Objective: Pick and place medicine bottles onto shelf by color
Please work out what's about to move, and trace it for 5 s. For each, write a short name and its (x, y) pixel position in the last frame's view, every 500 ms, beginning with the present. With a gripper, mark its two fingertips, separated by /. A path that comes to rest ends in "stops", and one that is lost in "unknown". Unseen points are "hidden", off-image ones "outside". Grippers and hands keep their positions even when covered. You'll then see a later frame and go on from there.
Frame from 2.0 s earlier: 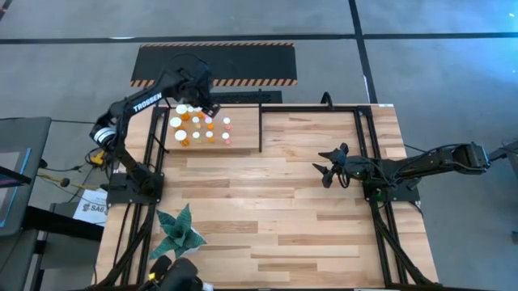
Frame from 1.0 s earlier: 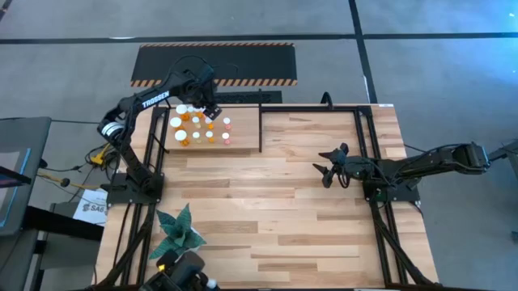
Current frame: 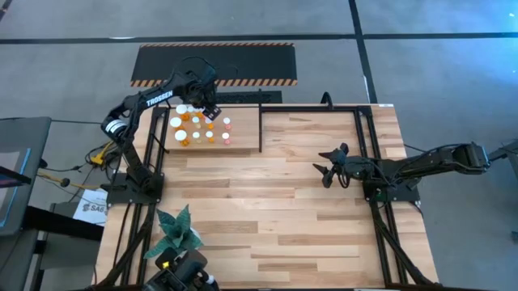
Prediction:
robot's left gripper: (201, 104)/(209, 111) (201, 106)/(208, 113) (202, 105)/(210, 112) (202, 106)/(209, 113) (203, 107)/(208, 112) (203, 107)/(207, 111) (203, 107)/(207, 111) (208, 107)/(212, 110) (217, 106)/(221, 110) (221, 104)/(225, 107) (222, 107)/(226, 110)

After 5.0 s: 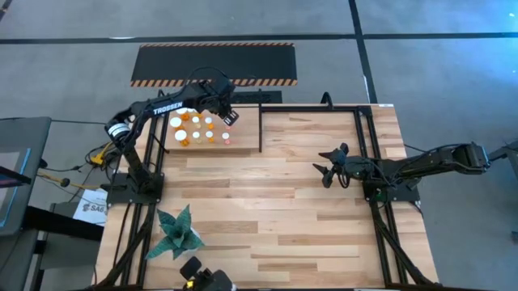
robot's left gripper: (222, 107)/(226, 110) (225, 107)/(229, 111) (225, 108)/(228, 111) (224, 108)/(228, 112) (225, 108)/(229, 112) (225, 108)/(229, 112) (227, 104)/(233, 110) (210, 98)/(217, 104) (194, 102)/(202, 108) stops

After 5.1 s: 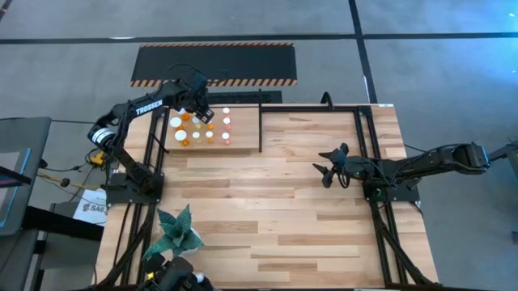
robot's left gripper: (194, 106)/(202, 112) (194, 106)/(202, 112) (194, 109)/(202, 115) (197, 109)/(202, 112) (202, 110)/(206, 112) (211, 112)/(215, 115) (210, 112)/(214, 115) (211, 111)/(215, 115) (211, 111)/(215, 114) (211, 108)/(218, 113) (206, 100)/(212, 107)

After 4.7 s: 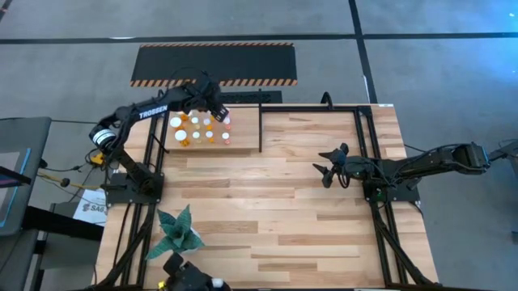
robot's left gripper: (213, 102)/(220, 108) (197, 105)/(202, 113) (188, 106)/(190, 115) (188, 110)/(190, 119) (188, 111)/(190, 120) (189, 110)/(190, 119) (189, 111)/(190, 120) (190, 112)/(191, 116) (195, 112)/(196, 117) stops

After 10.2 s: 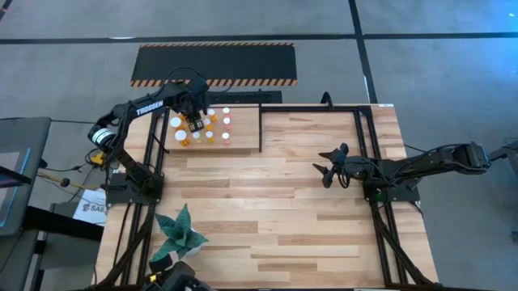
robot's left gripper: (192, 112)/(194, 117) (193, 112)/(196, 117) (193, 111)/(196, 115) (192, 111)/(196, 114) (190, 113)/(195, 116) (191, 115)/(195, 118) (188, 113)/(192, 117) (190, 115)/(194, 119) (185, 115)/(188, 119) (184, 120)/(187, 124) (184, 120)/(188, 124)

